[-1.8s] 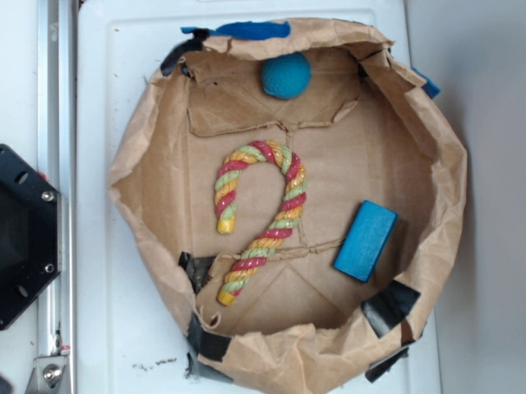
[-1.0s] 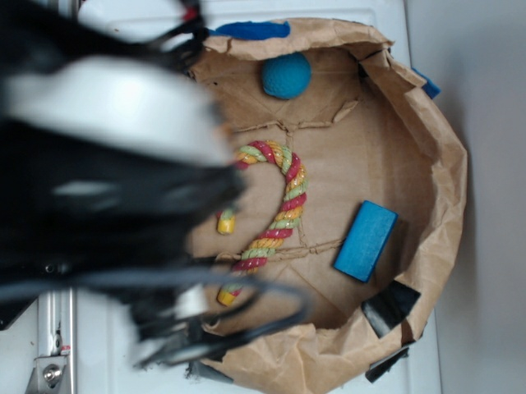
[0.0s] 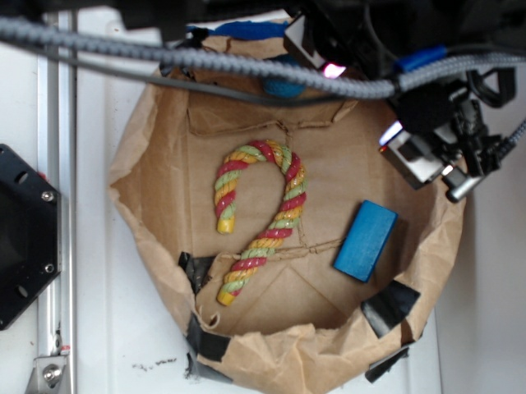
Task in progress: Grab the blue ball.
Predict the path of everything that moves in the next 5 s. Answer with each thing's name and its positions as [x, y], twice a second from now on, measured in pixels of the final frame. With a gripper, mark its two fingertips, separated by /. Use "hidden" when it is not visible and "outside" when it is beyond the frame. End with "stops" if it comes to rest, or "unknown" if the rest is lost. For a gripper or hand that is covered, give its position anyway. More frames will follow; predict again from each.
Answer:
robot's right gripper: [329, 71]/[403, 149] [258, 137]/[343, 183] [263, 136]/[339, 171] [268, 134]/[341, 167] [270, 132]/[344, 162] [283, 140]/[358, 157] [269, 138]/[340, 156] [263, 129]/[332, 142] [245, 125]/[314, 134] [226, 125]/[298, 133] [241, 115]/[313, 117]

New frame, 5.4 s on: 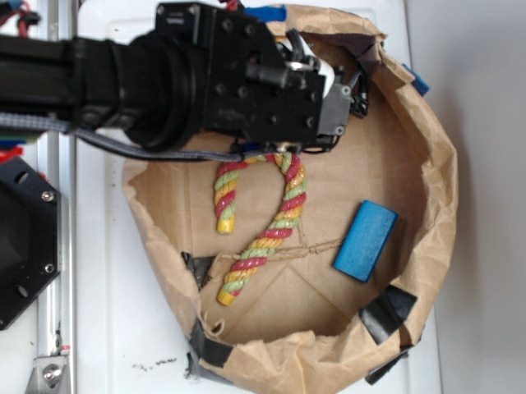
robot's right gripper: [245, 108]/[315, 109] [236, 101]/[306, 104] [235, 102]/[304, 104] [239, 110]/[310, 110] [261, 110]/[333, 111] [261, 105]/[332, 106] [250, 98]/[320, 96] [247, 96]/[317, 92] [256, 104]/[325, 98] [268, 106]/[335, 99] [292, 108]/[341, 101]

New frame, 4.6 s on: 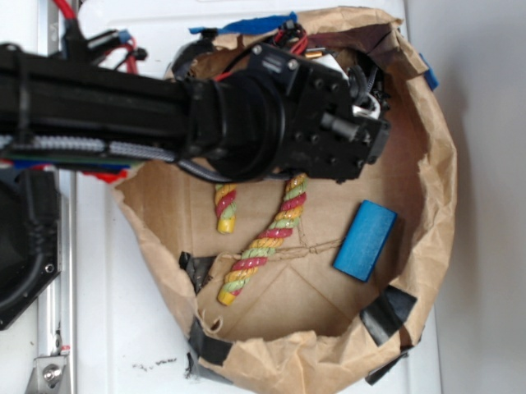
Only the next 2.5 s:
robot's right gripper: [271, 107]/[336, 99] [295, 107]/[339, 101] [301, 105]/[329, 102] [300, 106]/[322, 104] [310, 130]/[330, 137] [213, 202]/[229, 224]

